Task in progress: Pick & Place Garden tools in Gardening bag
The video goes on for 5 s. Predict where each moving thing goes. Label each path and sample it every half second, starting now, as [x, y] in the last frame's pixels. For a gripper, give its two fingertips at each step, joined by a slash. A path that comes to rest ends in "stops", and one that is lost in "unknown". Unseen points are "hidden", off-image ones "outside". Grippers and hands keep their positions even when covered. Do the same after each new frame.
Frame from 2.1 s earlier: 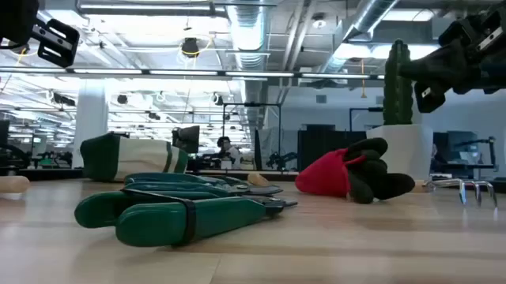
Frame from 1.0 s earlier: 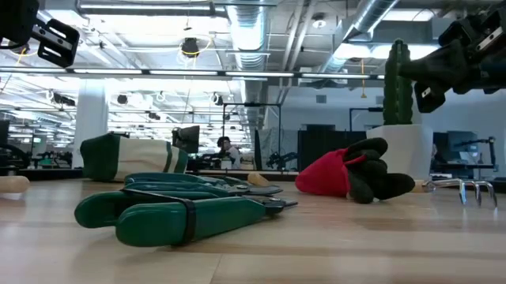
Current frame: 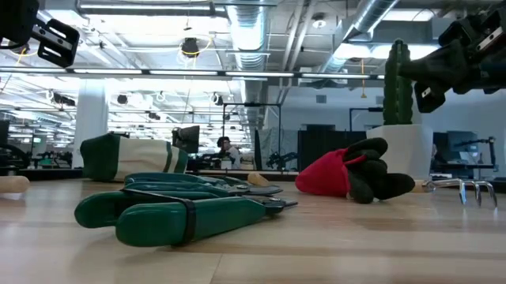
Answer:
robot's right gripper: [398, 72]/[398, 72] [398, 72]/[398, 72] [398, 72]/[398, 72] [398, 72]/[398, 72] [398, 72]/[398, 72] [398, 72]/[398, 72] [398, 54]/[398, 54] [409, 9]/[409, 9] [407, 11]/[407, 11] [404, 15]/[404, 15] [401, 20]/[401, 20]

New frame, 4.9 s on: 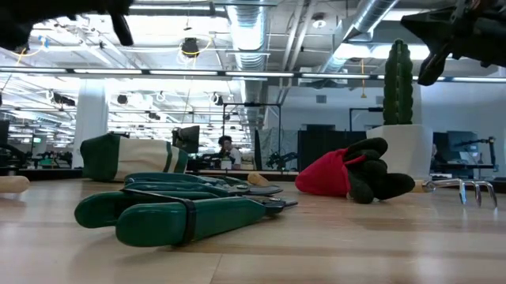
robot's left gripper: outside [193, 2]/[193, 2] [186, 37]/[186, 37] [179, 68]/[179, 68] [184, 85]/[184, 85] [173, 58]/[173, 58] [151, 3]/[151, 2] outside [144, 83]/[144, 83] [97, 127]/[97, 127] [85, 138]/[85, 138]
robot's right gripper: [401, 20]/[401, 20] [400, 19]/[400, 19] [389, 31]/[389, 31] [382, 43]/[382, 43] [382, 42]/[382, 42] [358, 39]/[358, 39] [301, 57]/[301, 57] [220, 66]/[220, 66] [207, 77]/[207, 77] [214, 65]/[214, 65] [215, 52]/[215, 52]

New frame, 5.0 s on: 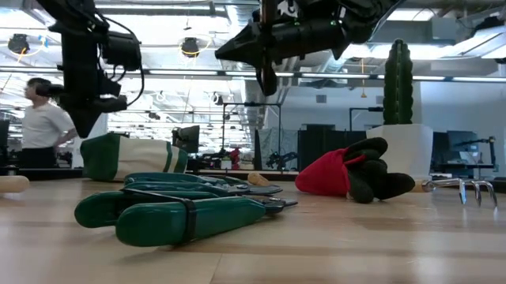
green and cream canvas gardening bag: [134, 158] [188, 159] [198, 159] [198, 159] [198, 159] [198, 159] [198, 159] [198, 159] [198, 159] [196, 160] [188, 163]
robot's left gripper: [85, 138]/[85, 138] [144, 147]/[144, 147] [152, 136]/[152, 136] [151, 98]/[151, 98] [150, 89]/[150, 89] [154, 90]/[154, 90] [174, 74]/[174, 74] [173, 78]/[173, 78] [188, 102]/[189, 101] [222, 129]/[222, 129] [205, 151]/[205, 150]
robot's right gripper: [215, 52]/[215, 52] [221, 56]/[221, 56] [232, 77]/[232, 77] [242, 93]/[244, 100] [246, 93]/[246, 109] [253, 76]/[252, 89] [254, 101]/[253, 114] [255, 115]/[255, 127] [244, 115]/[246, 125] [252, 85]/[252, 90] [252, 85]/[253, 90]

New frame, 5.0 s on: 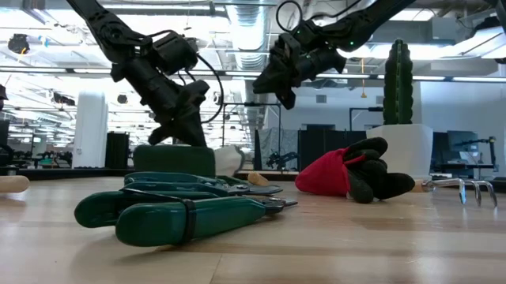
green and cream canvas gardening bag: [188, 163] [183, 151] [210, 159] [213, 159] [213, 159] [213, 159] [213, 159] [212, 159] stops
robot's left gripper: [205, 151]/[205, 150] [187, 158]/[187, 158] [156, 142]/[156, 142] [155, 122]/[155, 122] [183, 101]/[183, 101] [167, 74]/[167, 74] [161, 68]/[161, 68] [162, 68]/[162, 68] [162, 68]/[162, 68] [155, 98]/[156, 98] [160, 142]/[160, 142]
robot's right gripper: [252, 85]/[253, 90] [251, 84]/[251, 89] [251, 84]/[251, 89] [258, 91]/[258, 96] [259, 89]/[259, 92] [239, 105]/[240, 106] [248, 124]/[252, 129] [234, 148]/[243, 159] [223, 132]/[228, 141] stops

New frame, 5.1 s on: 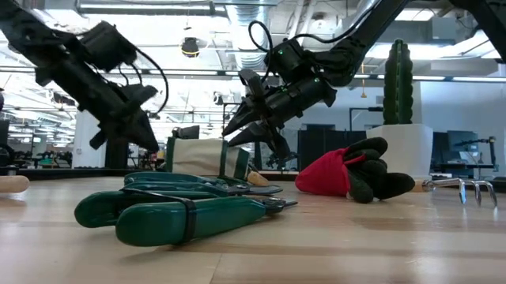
green and cream canvas gardening bag: [208, 159] [216, 158] [226, 155] [246, 147] [269, 136] [287, 135] [270, 145] [258, 143] [253, 144] [247, 145] [247, 145]
robot's left gripper: [160, 151]/[160, 151] [181, 160]/[181, 160] [190, 153]/[190, 153] [191, 152]/[191, 152] [192, 144]/[192, 144] [194, 86]/[194, 86] [191, 94]/[191, 94] [189, 98]/[189, 98] stops
robot's right gripper: [221, 132]/[226, 141] [220, 130]/[224, 139] [220, 131]/[224, 138] [231, 135]/[231, 135] [258, 107]/[258, 107] [280, 114]/[280, 114] [257, 127]/[257, 127] [243, 127]/[243, 127] [240, 125]/[240, 125] [223, 108]/[225, 110] [223, 71]/[226, 74]

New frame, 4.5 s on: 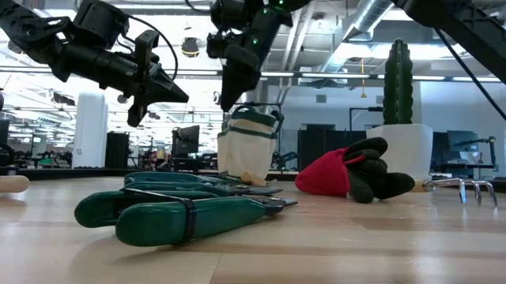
robot's right gripper: [223, 108]/[225, 110] [223, 71]/[226, 74] [242, 74]/[242, 74] [254, 100]/[254, 100] [250, 116]/[250, 116] [229, 103]/[229, 103] [220, 96]/[220, 96] [216, 94]/[216, 94] [218, 101]/[218, 101] [227, 99]/[227, 99] [226, 109]/[226, 109]

